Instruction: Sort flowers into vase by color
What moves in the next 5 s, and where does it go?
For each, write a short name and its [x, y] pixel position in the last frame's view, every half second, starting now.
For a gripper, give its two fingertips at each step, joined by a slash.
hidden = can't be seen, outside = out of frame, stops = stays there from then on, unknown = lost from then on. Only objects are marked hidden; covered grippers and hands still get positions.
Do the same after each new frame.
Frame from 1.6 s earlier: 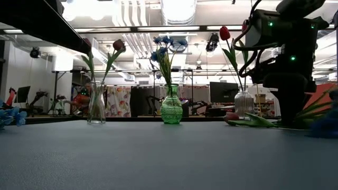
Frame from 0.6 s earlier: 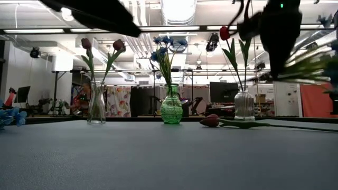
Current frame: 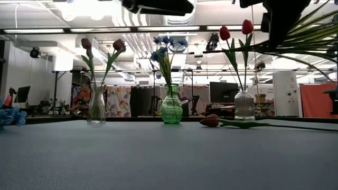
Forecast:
blue flower bunch: [290, 47] [286, 49] [283, 50] [283, 50] [282, 49] [271, 46] [244, 42] [221, 16] [204, 9] [204, 7] [202, 5]
robot's left gripper: [184, 12]/[191, 9] [203, 8]/[207, 3] [211, 46]/[217, 47] [217, 61]/[222, 63] [222, 60]/[223, 60] [217, 57]/[217, 57] [189, 59]/[189, 59] [177, 34]/[177, 34] [172, 21]/[172, 21] [177, 17]/[177, 17] [177, 17]/[177, 17]
robot's right gripper: [273, 45]/[272, 46] [272, 53]/[272, 53] [269, 51]/[269, 51] [270, 51]/[270, 51] [271, 50]/[271, 51] [261, 17]/[259, 29] outside outside outside/[217, 0] outside/[194, 11] outside/[183, 10]

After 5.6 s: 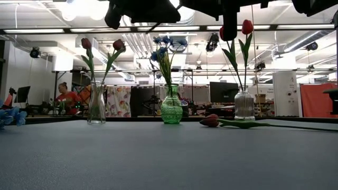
blue flower bunch: [187, 3] [190, 7] [192, 11] [187, 18] [187, 29] [184, 36] [182, 42] [180, 49] [180, 56] [179, 64] [179, 65]
robot's left gripper: [177, 17]/[178, 17] [174, 22]/[183, 17] [148, 45]/[148, 38] [128, 21]/[124, 12] [110, 5]/outside [109, 10]/[110, 3] [108, 10]/[110, 3] [108, 10]/[110, 3] [108, 10]/[110, 3] [108, 11]/[110, 3] [118, 23]/[118, 11]
robot's right gripper: [181, 2]/[181, 3] [184, 4]/[184, 4] [191, 15]/[192, 16] [178, 31]/[179, 31] [183, 43]/[184, 43] [179, 48]/[179, 48] [175, 58]/[176, 58] [174, 61]/[176, 63] [178, 66]/[184, 69] [186, 56]/[193, 61] [195, 47]/[201, 53]

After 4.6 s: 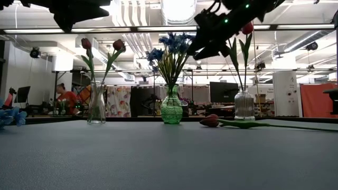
robot's left gripper: [108, 11]/[109, 3] [121, 21]/[120, 6] [74, 39]/[79, 26] outside outside outside outside outside outside outside outside
robot's right gripper: [188, 53]/[195, 58] [197, 46]/[202, 53] [212, 51]/[215, 58] [218, 48]/[219, 56] [216, 46]/[216, 54] [211, 41]/[212, 50] [211, 42]/[212, 50] [209, 40]/[210, 48] stops

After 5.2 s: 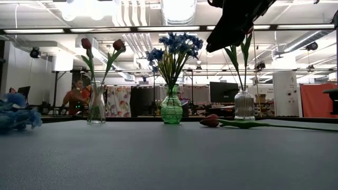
blue flower bunch: [14, 116] [49, 119] [88, 121] [121, 121] stops
red tulip: hidden [49, 57] hidden hidden hidden hidden [126, 16] [138, 21] [149, 26] [158, 31] [157, 31]
robot's left gripper: outside outside [16, 5]/[16, 5] outside outside outside outside outside [168, 1]/[168, 1] [169, 5]/[169, 5] [168, 6]/[168, 6]
robot's right gripper: [208, 41]/[209, 49] [208, 41]/[209, 49] [210, 42]/[210, 50] [220, 24]/[214, 37] [262, 2]/[248, 22] outside outside/[260, 10] [241, 7]/[231, 24] outside/[189, 8] outside outside

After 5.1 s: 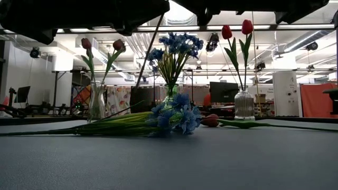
red tulip: [157, 31] hidden [227, 12] [245, 27] [242, 28] [241, 33] [237, 39] [236, 44] [236, 45] [236, 46] [236, 51]
robot's left gripper: [168, 6]/[169, 6] [164, 30]/[168, 26] [160, 52]/[158, 46] [142, 54]/[137, 49] [140, 54]/[136, 51] [139, 56]/[135, 53] stops
robot's right gripper: outside outside [217, 3]/[217, 3] [238, 23]/[239, 23] [238, 25]/[238, 25] [237, 28]/[237, 28] [233, 33]/[233, 33] [231, 39]/[231, 39] [231, 39]/[231, 39] stops

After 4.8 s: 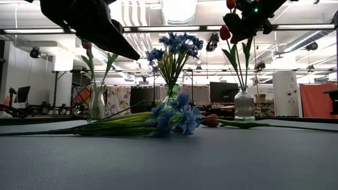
red tulip: [237, 47] [235, 57] [234, 66] stops
robot's left gripper: [138, 58]/[134, 54] [138, 58]/[134, 54] [126, 72]/[122, 69] [108, 76]/[102, 70] [83, 98]/[71, 95] [79, 127]/[62, 134] [79, 130]/[68, 140] [77, 133]/[71, 138] [78, 130]/[78, 130] [91, 79]/[91, 79] [88, 116]/[83, 120]
robot's right gripper: [232, 41]/[232, 41] [231, 41]/[234, 41] [230, 33]/[237, 34] [235, 17]/[242, 19] [233, 11]/[239, 14] [233, 11]/[239, 14] [232, 9]/[238, 12] [231, 1]/[237, 5] outside/[233, 2] outside outside

